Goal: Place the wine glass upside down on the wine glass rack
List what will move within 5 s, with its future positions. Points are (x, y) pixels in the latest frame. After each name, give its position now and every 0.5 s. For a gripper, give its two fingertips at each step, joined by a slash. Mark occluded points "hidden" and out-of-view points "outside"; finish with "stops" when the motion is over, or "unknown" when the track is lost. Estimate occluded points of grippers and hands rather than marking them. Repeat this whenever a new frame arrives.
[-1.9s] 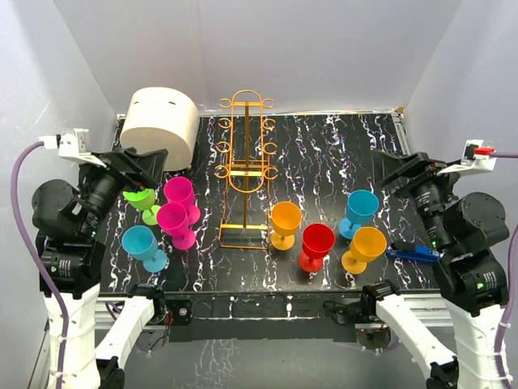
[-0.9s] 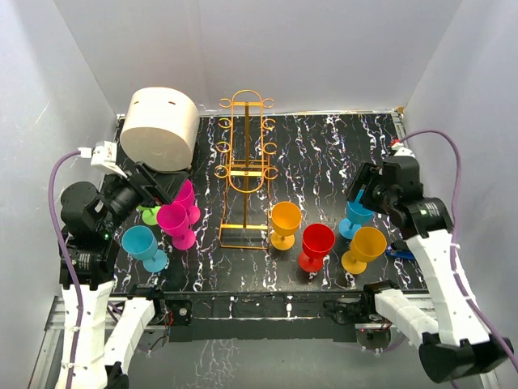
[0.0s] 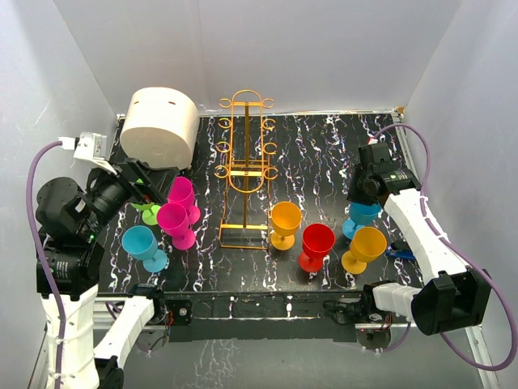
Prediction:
blue wine glass: (361, 214) (356, 205) (355, 178) (349, 142) (340, 112) (333, 107) (326, 107) (321, 108) (318, 107) stops
robot's left gripper: (149, 163)/(178, 166) (154, 167)/(184, 173) (171, 169)/(195, 179) (185, 148)/(200, 166) (227, 119)/(227, 118) (254, 118)/(251, 110) (277, 117)/(275, 105) (292, 102)/(291, 95) (293, 86)/(292, 83) (292, 81)/(291, 78) (293, 79)/(293, 78)
robot's right gripper: (349, 198)/(354, 199) (351, 190)/(354, 191) (357, 169)/(359, 170) (365, 141)/(366, 142) (357, 118)/(358, 118) (354, 116)/(354, 117) (351, 117)/(352, 117) (346, 120)/(346, 120) (339, 130)/(339, 130) (335, 134)/(335, 133) (334, 133)/(333, 132)

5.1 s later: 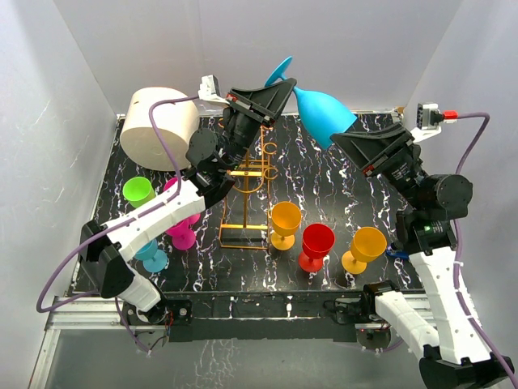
blue wine glass: (316, 107) (250, 87) (210, 86) (203, 107) (195, 129) (203, 131) (214, 127) (217, 124) (220, 124) (225, 126) (228, 126)
robot's left gripper: (294, 80)/(293, 79) (247, 64)/(247, 62) (167, 60)/(167, 59) (153, 92)/(155, 91) (182, 113)/(184, 113) (202, 109)/(204, 110) (215, 110)/(216, 111) (220, 104)/(221, 106) (225, 107)/(226, 108) (228, 110)/(230, 113) (221, 113)/(232, 127)
robot's right gripper: (334, 133)/(334, 132) (346, 131)/(351, 129) (344, 131)/(351, 131) (343, 133)/(351, 134) (338, 150)/(348, 153) (335, 161)/(347, 166) (333, 162)/(345, 167) (333, 164)/(345, 167) stops

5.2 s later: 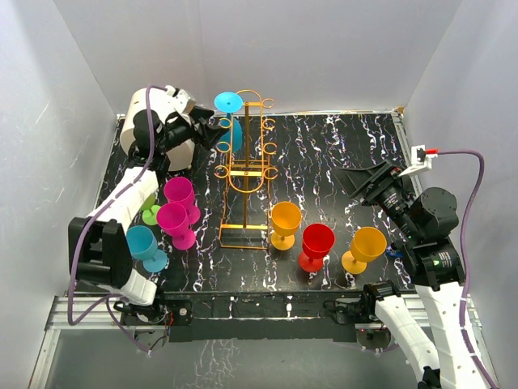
yellow-orange wine glass: (285, 224) (285, 224) (285, 224) (285, 224) (285, 224) (283, 221) (300, 195) (339, 170) (350, 144) (340, 130) (320, 127)
robot's left gripper: (215, 114)/(228, 128) (175, 129)/(201, 137) (164, 151)/(193, 153) (168, 155)/(196, 160) (163, 148)/(192, 155) (160, 146)/(191, 154) (168, 131)/(196, 145) (208, 122)/(218, 138) (255, 122)/(258, 119) (283, 124)/(284, 111) (296, 119)/(296, 107)
robot's right gripper: (334, 167)/(347, 172) (336, 173)/(352, 182) (323, 193)/(340, 199) (288, 210)/(306, 210) (294, 212)/(304, 211) (297, 214)/(300, 214) (314, 195)/(316, 195) (357, 179)/(360, 180) (380, 156)/(381, 157) (355, 143)/(356, 144) (342, 142)/(343, 142)

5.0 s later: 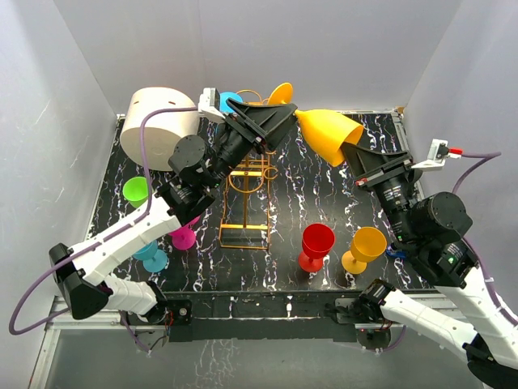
yellow-orange wine glass: (321, 127) (311, 127) (308, 123) (284, 111) (249, 115) (213, 129) (182, 141) (193, 146) (203, 143) (208, 142) (212, 143)
robot's left gripper: (296, 117)/(295, 106) (294, 102)/(294, 100) (292, 98)/(292, 97) (282, 78)/(284, 78) (226, 79)/(229, 80) (172, 82)/(176, 82) (185, 122)/(188, 122) (197, 126)/(199, 127) (210, 127)/(212, 129) (215, 126)/(217, 128) (219, 128)/(220, 130)
robot's right gripper: (341, 142)/(342, 143) (328, 146)/(329, 146) (325, 147)/(328, 148) (333, 154)/(342, 158) (329, 155)/(339, 160) (323, 155)/(335, 161) (321, 163)/(333, 169) stops

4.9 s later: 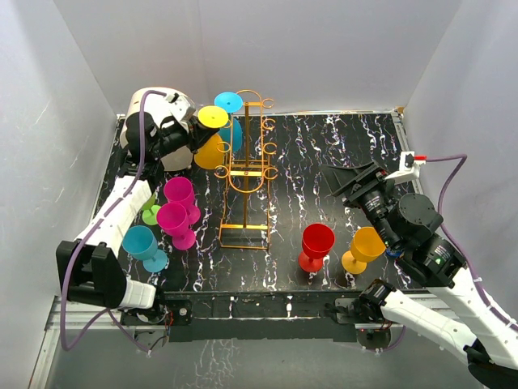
yellow-orange wine glass: (210, 142) (214, 145) (218, 146) (220, 147) (222, 148) stops
red wine glass: (316, 246) (316, 246) (316, 246) (316, 246) (316, 246) (316, 246) (316, 246) (316, 246) (316, 245) (315, 239) (317, 212)
robot's left gripper: (217, 126)/(219, 128) (221, 129)/(223, 131) (225, 130)/(226, 132) (228, 130)/(229, 132) (228, 132)/(231, 136) (222, 132)/(230, 143) (200, 147)/(216, 162) (172, 159)/(196, 166) (138, 148)/(173, 151) (157, 139)/(189, 155) (172, 130)/(195, 152)
robot's right gripper: (321, 165)/(333, 172) (321, 165)/(333, 172) (320, 168)/(332, 175) (319, 168)/(332, 175) (319, 168)/(332, 175) (314, 170)/(329, 177) (301, 197)/(322, 204) (316, 219)/(335, 225) (327, 235)/(337, 238) (332, 234)/(334, 235) (338, 213)/(340, 213)

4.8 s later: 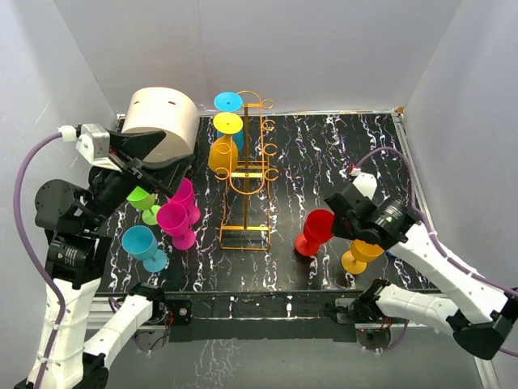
red wine glass: (316, 231) (321, 177) (326, 131) (316, 116) (303, 118) (296, 119) (292, 118) (259, 109) (226, 100) (201, 122) (192, 158)
robot's left gripper: (166, 132)/(194, 152) (185, 118)/(198, 138) (210, 102)/(205, 102) (246, 109)/(239, 100) (282, 117)/(277, 99) (285, 97)/(282, 89) (281, 90)/(281, 88) (278, 87)/(278, 85) (221, 64)/(224, 64) (191, 105)/(195, 106) (183, 135)/(187, 136)
robot's right gripper: (335, 227)/(337, 228) (344, 181)/(346, 182) (350, 144)/(351, 145) (341, 129)/(341, 130) (329, 132)/(330, 132) (322, 133)/(323, 133) (315, 140)/(316, 140) (314, 145)/(321, 147) (319, 149)/(330, 154) (312, 151)/(324, 156) (308, 153)/(320, 158)

